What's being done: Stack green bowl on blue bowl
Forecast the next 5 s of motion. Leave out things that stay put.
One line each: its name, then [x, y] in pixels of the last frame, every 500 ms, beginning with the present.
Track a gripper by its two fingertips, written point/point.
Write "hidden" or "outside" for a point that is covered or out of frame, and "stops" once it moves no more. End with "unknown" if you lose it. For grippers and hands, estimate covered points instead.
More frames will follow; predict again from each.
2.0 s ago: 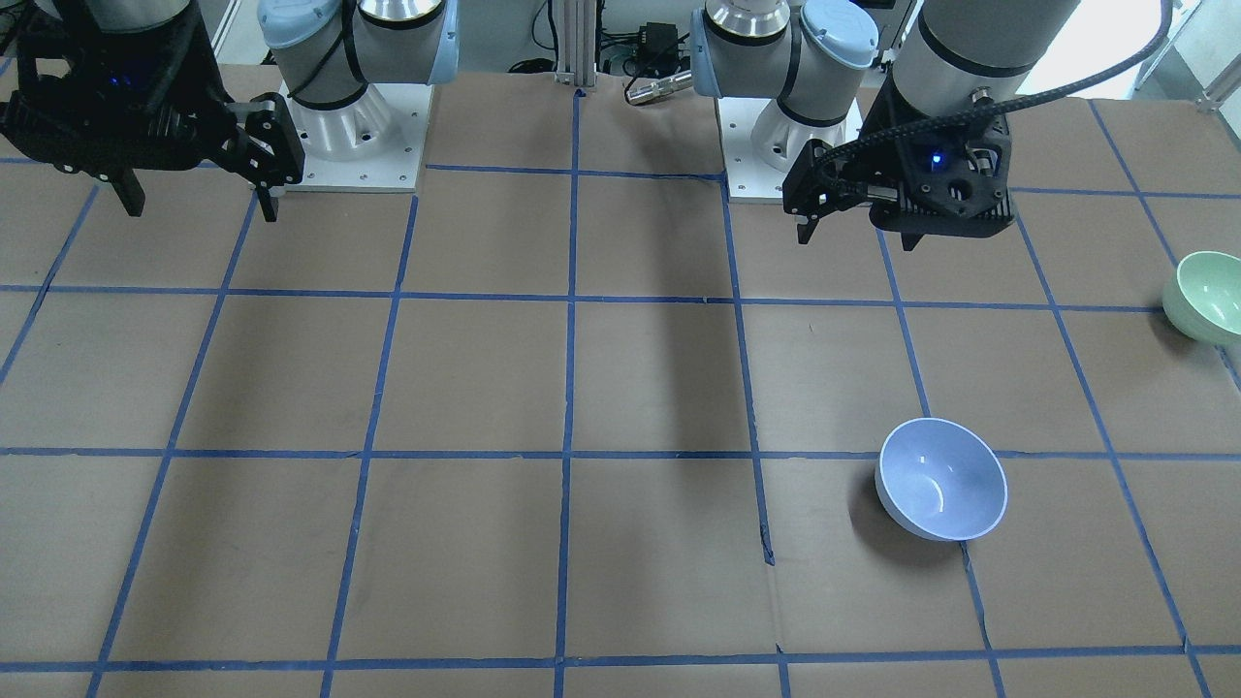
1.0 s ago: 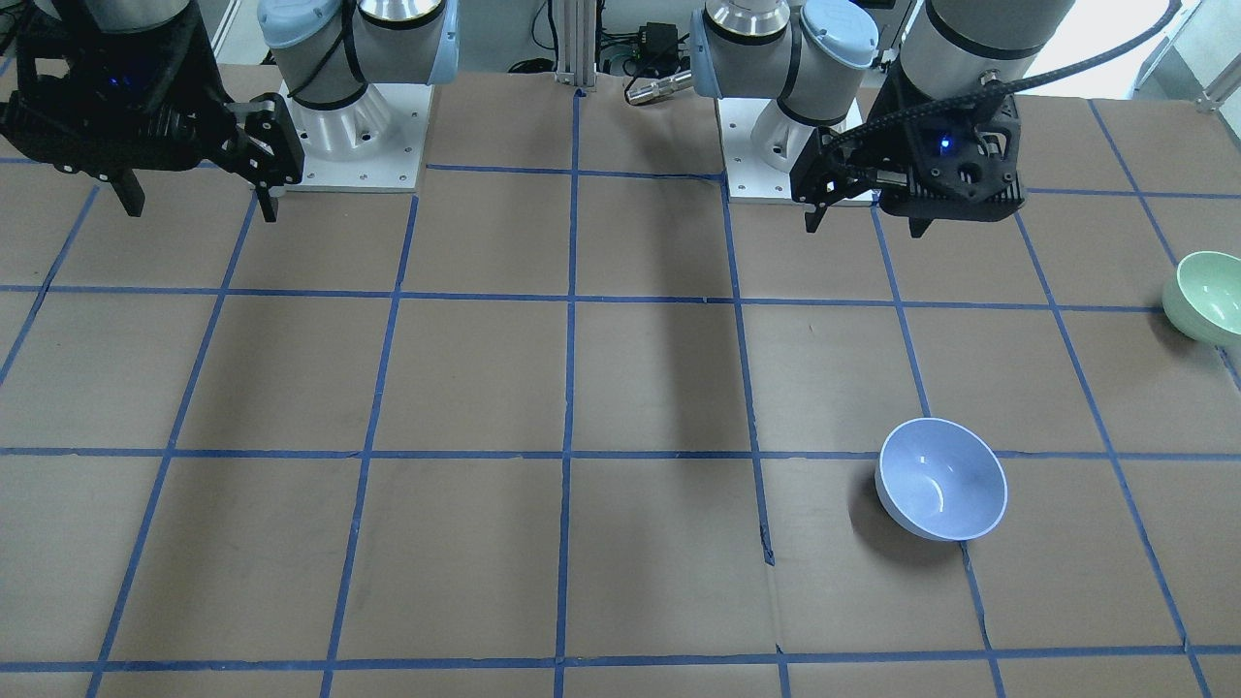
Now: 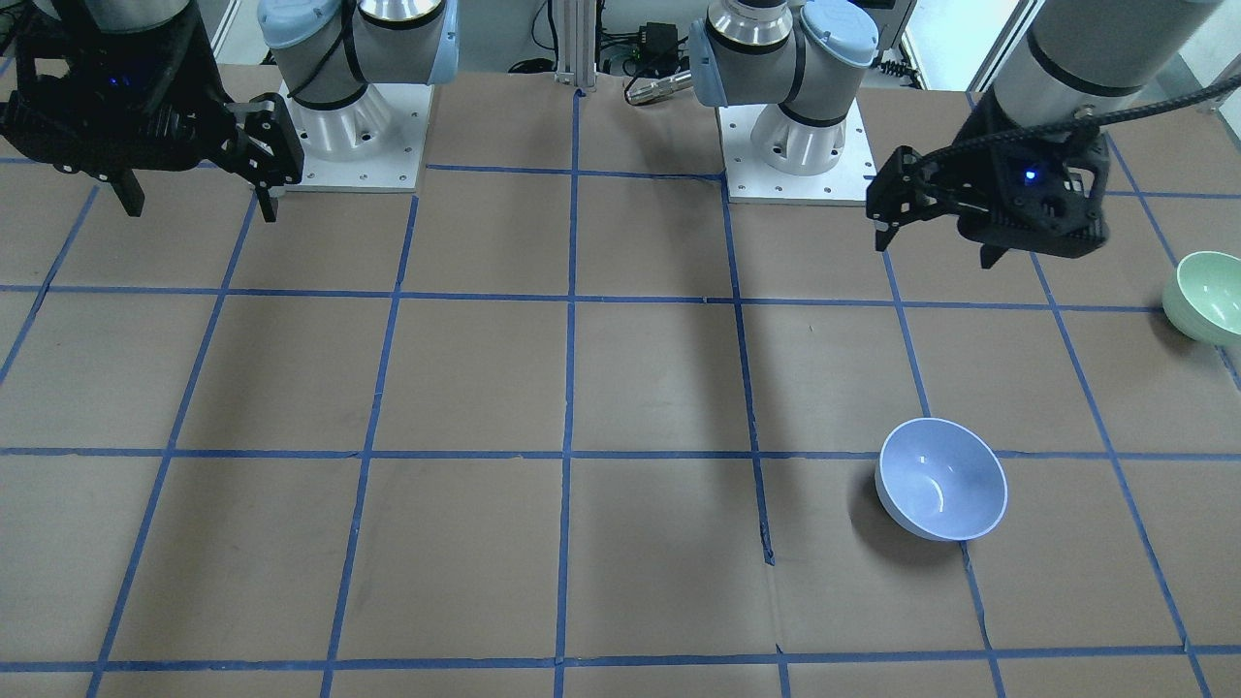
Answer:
robot's left gripper: [979, 260]/[884, 244] [1139, 265]/[1047, 232] [1220, 252]/[1136, 214] outside/[1186, 214] outside/[1193, 192] outside/[1202, 184] outside/[1195, 207] [1237, 279]/[1186, 240] [1226, 289]/[1178, 250] [1211, 291]/[1166, 251] [1200, 287]/[1162, 251]

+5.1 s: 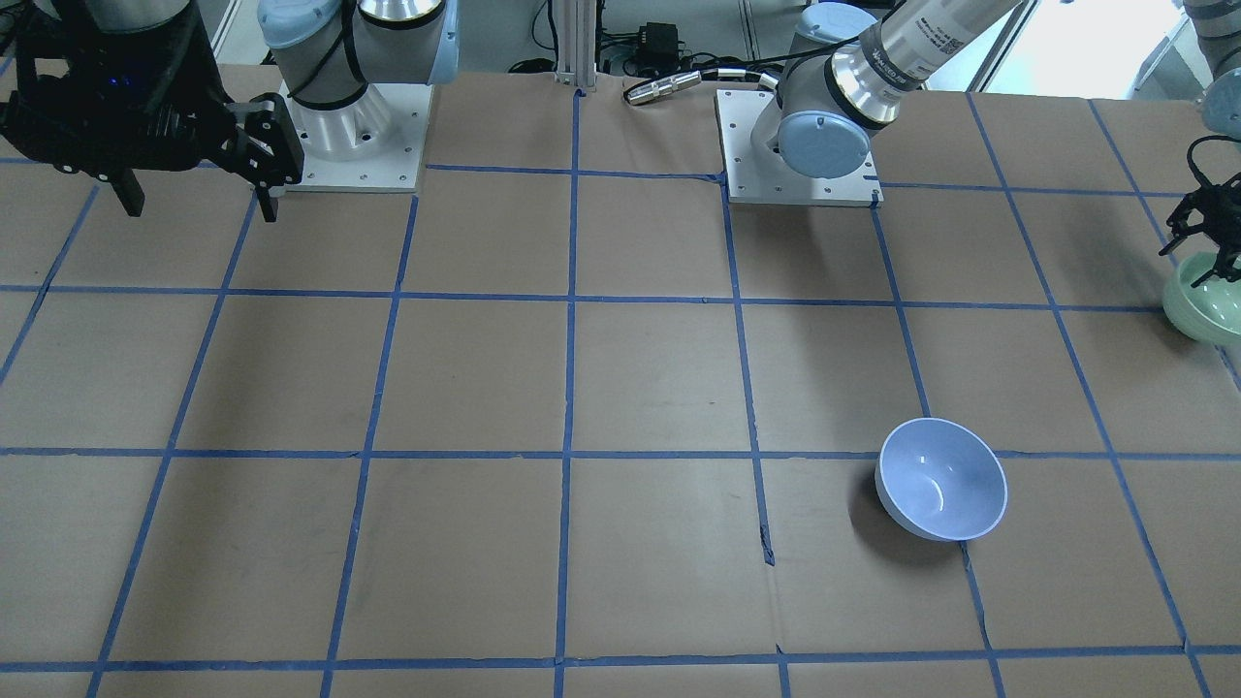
green bowl: [1210, 297] [1213, 297] [1216, 297] [1217, 301] [1223, 312] [1233, 327] [1222, 352] [1170, 396] [1119, 440] [1064, 463] [1007, 467]
robot's left gripper: [1196, 285]/[1163, 252] [1181, 271]/[1177, 267] [1183, 270]/[1180, 266] [1184, 272]/[1180, 268] [1202, 273]/[1200, 271] [1232, 282]/[1230, 279] outside/[1239, 311] [1188, 352]/[1184, 349] [1084, 394]/[1081, 391] [980, 409]/[977, 406] [936, 415]/[934, 412]

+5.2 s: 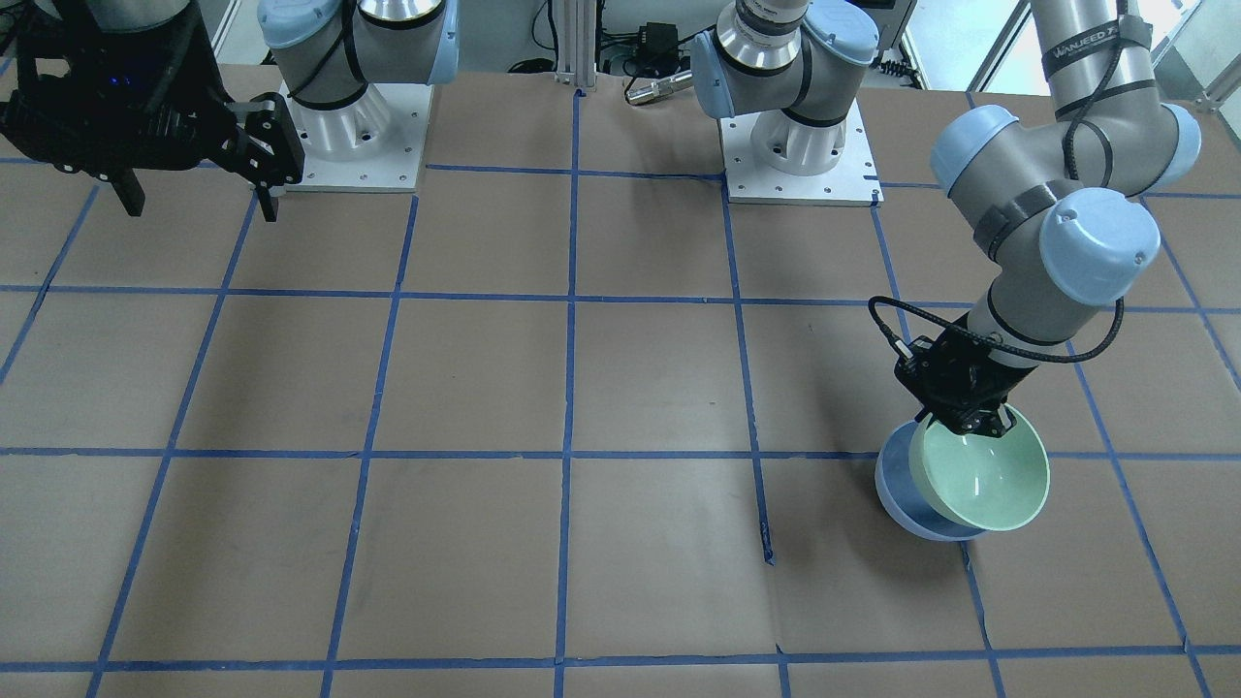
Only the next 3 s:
green bowl: [979, 469] [950, 476] stops
robot's left gripper: [926, 421]/[922, 417] [937, 434]/[904, 403] [960, 397]/[887, 352] [936, 302]/[849, 288] [883, 257]/[795, 255] [859, 242]/[770, 241] [863, 237]/[774, 236]

